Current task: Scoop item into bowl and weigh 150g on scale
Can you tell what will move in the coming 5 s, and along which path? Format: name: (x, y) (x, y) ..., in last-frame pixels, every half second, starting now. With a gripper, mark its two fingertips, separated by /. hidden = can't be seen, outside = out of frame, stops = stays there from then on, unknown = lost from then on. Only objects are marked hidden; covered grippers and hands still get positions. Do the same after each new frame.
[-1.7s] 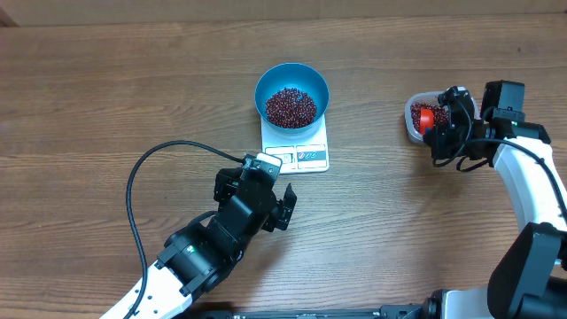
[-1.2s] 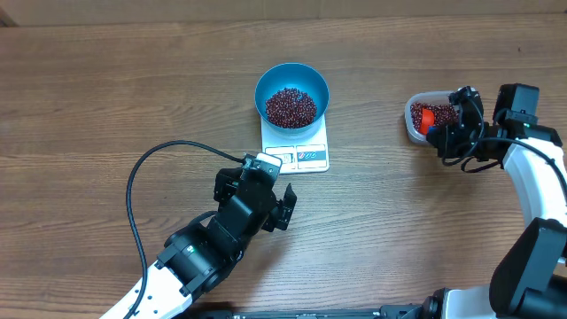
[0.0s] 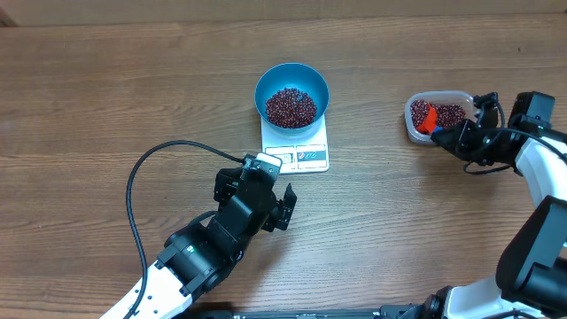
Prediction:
red scoop with blue handle: (430, 122) (438, 123) (446, 123) (447, 121) (447, 116) (444, 112) (442, 97) (422, 93) (371, 92) (327, 93) (309, 94)
robot's right gripper: (436, 139)/(436, 139) (444, 141)/(444, 141) (456, 140)/(456, 140) (456, 137)/(456, 137) (462, 135)/(462, 135) (460, 132)/(460, 132) (460, 123)/(460, 123) (446, 119)/(446, 119) (391, 114)/(391, 114) (349, 109)/(349, 109) (331, 110)/(331, 110)

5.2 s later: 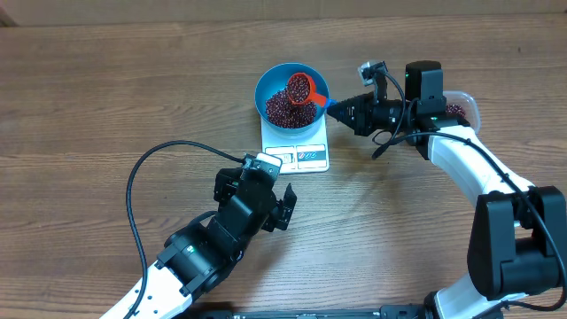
red scoop with blue handle: (308, 93) (308, 92) (306, 92) (306, 89) (307, 86) (309, 81) (338, 61) (432, 76) (460, 108) (458, 115) (454, 116)
robot's right gripper: (332, 109)/(332, 109) (334, 107)/(334, 107) (334, 106)/(334, 106) (335, 100)/(335, 100) (337, 98)/(337, 98) (337, 98)/(337, 98) (361, 75)/(361, 75) (452, 104)/(452, 104) (470, 134)/(471, 134) (460, 141)/(460, 141) (457, 136)/(457, 136)

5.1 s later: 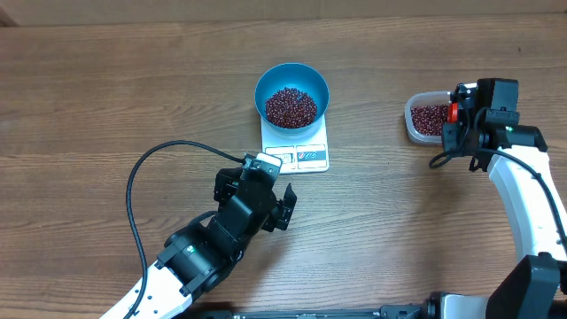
red scoop with blue handle: (454, 115) (453, 117) (441, 120) (437, 121) (432, 122) (429, 122) (431, 123) (431, 123) (435, 123) (437, 120) (443, 118)
robot's right gripper: (459, 137)/(459, 137) (458, 141)/(458, 141) (440, 142)/(440, 142) (426, 140)/(426, 140) (426, 139)/(426, 139) (430, 137)/(430, 137) (439, 139)/(439, 139) (432, 141)/(432, 141) (440, 142)/(440, 142) (449, 138)/(449, 138) (452, 137)/(452, 137)

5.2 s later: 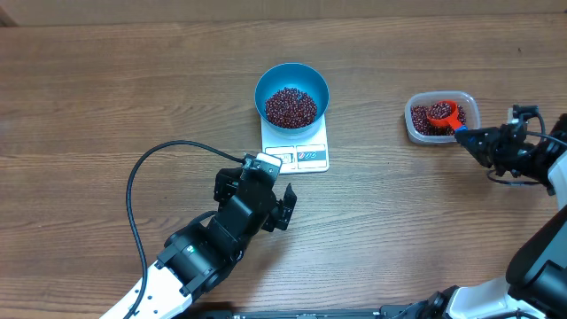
red scoop with blue handle: (447, 118) (445, 109) (416, 102) (385, 97) (350, 94) (325, 93) (313, 91) stops
robot's right gripper: (458, 137)/(458, 137) (457, 132)/(457, 132) (443, 126)/(443, 126) (396, 123)/(396, 123) (371, 119)/(371, 119) (352, 113)/(352, 113) (333, 111)/(333, 111) stops

